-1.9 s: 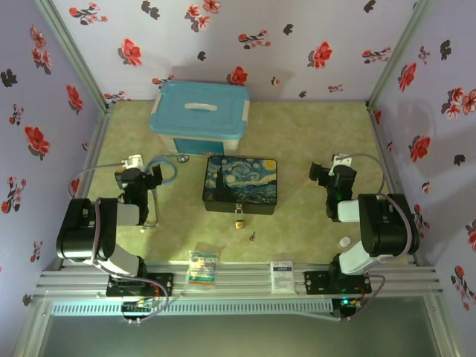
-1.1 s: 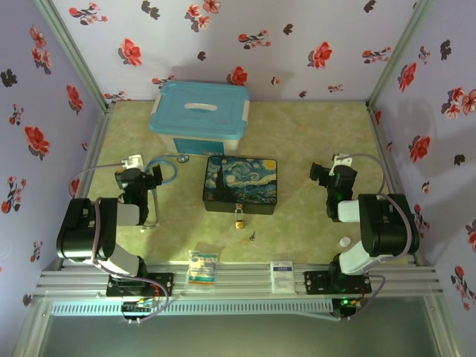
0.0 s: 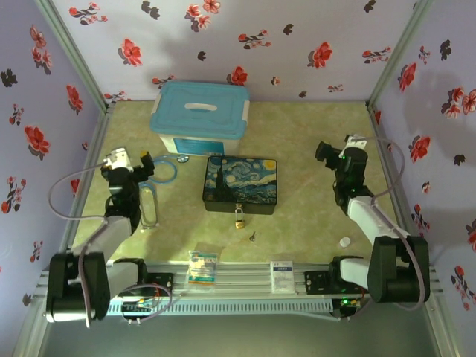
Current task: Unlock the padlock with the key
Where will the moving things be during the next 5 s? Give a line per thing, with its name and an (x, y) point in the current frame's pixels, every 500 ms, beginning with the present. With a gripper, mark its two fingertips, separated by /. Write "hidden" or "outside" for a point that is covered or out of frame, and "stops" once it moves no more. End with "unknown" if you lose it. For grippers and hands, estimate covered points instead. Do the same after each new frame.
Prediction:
robot's left gripper: (115, 161)/(142, 153) (144, 169)/(166, 161) (186, 196)/(208, 193) (195, 211)/(217, 208) (197, 209)/(219, 206) (194, 209)/(217, 204) (194, 209)/(216, 204) (193, 213)/(215, 207) (194, 212)/(216, 207) (220, 207)/(237, 209) (227, 209)/(238, 212)
robot's right gripper: (327, 144)/(352, 152) (290, 169)/(312, 175) (265, 227)/(284, 223) (244, 242)/(257, 237) (255, 241)/(261, 239) (260, 236)/(273, 233) (247, 237)/(261, 234) (251, 238)/(260, 236) (257, 235)/(257, 235) (254, 230)/(254, 230) (248, 233)/(248, 233)

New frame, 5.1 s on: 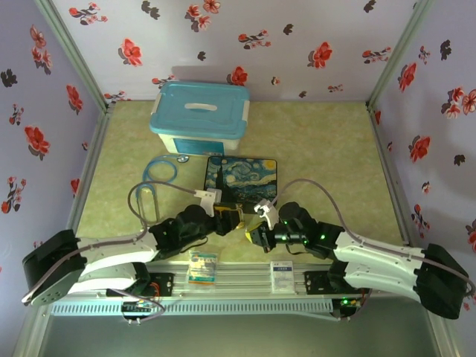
small metal key: (247, 231) (241, 226) (239, 223) (236, 213) (234, 203) (232, 195) (231, 192) (230, 190) (228, 192) (237, 202) (247, 221)
robot's left gripper: (231, 210)/(241, 212) (241, 212)/(245, 214) (245, 214)/(245, 214) (239, 197)/(239, 197) (235, 191)/(235, 191) (231, 182)/(231, 182) (228, 180)/(228, 180) (229, 178)/(229, 178) (228, 178)/(228, 178) (212, 178)/(230, 174) (213, 215)/(231, 208)
robot's right gripper: (248, 233)/(248, 233) (242, 229)/(242, 229) (242, 225)/(242, 225) (248, 215)/(259, 205) (242, 204)/(249, 197) (235, 193)/(235, 193) (234, 192)/(233, 192) (230, 190)/(230, 189) (230, 192)/(230, 192) (240, 203)/(240, 203) (250, 222)/(250, 222)

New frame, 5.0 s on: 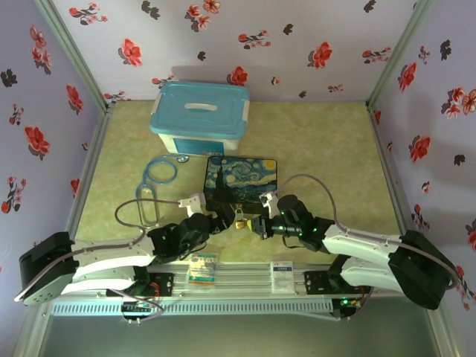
small metal key: (247, 221) (247, 204) (253, 190) (257, 187) (265, 195) (272, 206) (271, 220) (266, 225) (265, 219) (267, 215) (265, 214)
brass padlock: (239, 220) (239, 220) (241, 218) (242, 217) hidden hidden hidden (252, 211) (254, 208) stops
robot's left gripper: (213, 215)/(231, 208) (224, 220)/(239, 213) (237, 220)/(251, 216) (244, 219)/(252, 217) (247, 216)/(255, 214) (248, 216)/(253, 215) (251, 217)/(253, 216) (255, 215)/(256, 214) (257, 211)/(258, 210) stops
robot's right gripper: (250, 222)/(250, 222) (254, 204)/(254, 204) (257, 192)/(257, 192) (260, 189)/(260, 189) (270, 196)/(270, 196) (276, 207)/(276, 207) (273, 225)/(273, 225) (266, 226)/(266, 226) (268, 222)/(268, 222) (269, 216)/(269, 216) (267, 214)/(267, 214)

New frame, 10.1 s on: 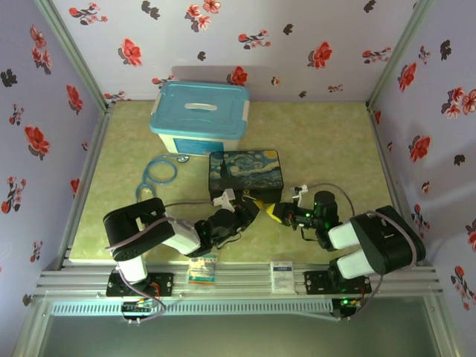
small metal key: (266, 209) (266, 205) (268, 200) (267, 202) (267, 202) (267, 201) (268, 198) (268, 197) (266, 199) (264, 203) (257, 204)
brass padlock: (255, 202) (257, 199) (258, 194) (257, 196) (258, 195) (257, 193) (259, 192) (258, 191) (257, 191) (258, 194) (248, 196)
robot's left gripper: (260, 206)/(261, 205) (261, 203)/(262, 202) (264, 199)/(264, 198) (263, 201)/(264, 201) (264, 200)/(264, 199) (263, 199)/(263, 198) (264, 197)/(265, 196) (264, 196)/(264, 195) (264, 196)/(265, 195) (263, 199)/(267, 195) (252, 199)/(254, 197)
robot's right gripper: (268, 210)/(268, 210) (268, 206)/(268, 206) (270, 202)/(270, 202) (269, 205)/(269, 205) (269, 204)/(269, 204) (268, 202)/(268, 202) (270, 199)/(270, 199) (269, 199)/(269, 199) (266, 201)/(266, 201) (262, 203)/(262, 203) (259, 206)/(259, 206)

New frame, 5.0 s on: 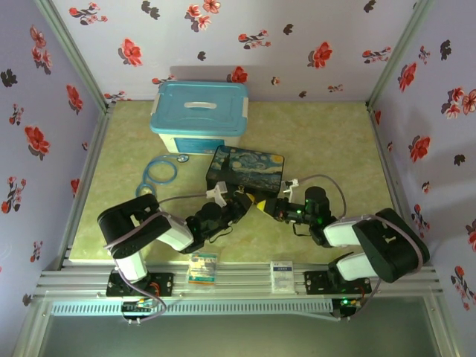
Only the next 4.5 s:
small metal key: (257, 204) (257, 203) (256, 203) (254, 202) (253, 202) (254, 202) (258, 204) (261, 209) (265, 218) (265, 220)
robot's right gripper: (259, 206)/(259, 206) (260, 205)/(260, 205) (257, 205)/(257, 205) (255, 204)/(255, 204) (255, 204)/(255, 204) (257, 203)/(257, 203) (258, 204)/(260, 206) (264, 207)/(264, 207) (268, 204)/(268, 205) (271, 211)/(273, 212)

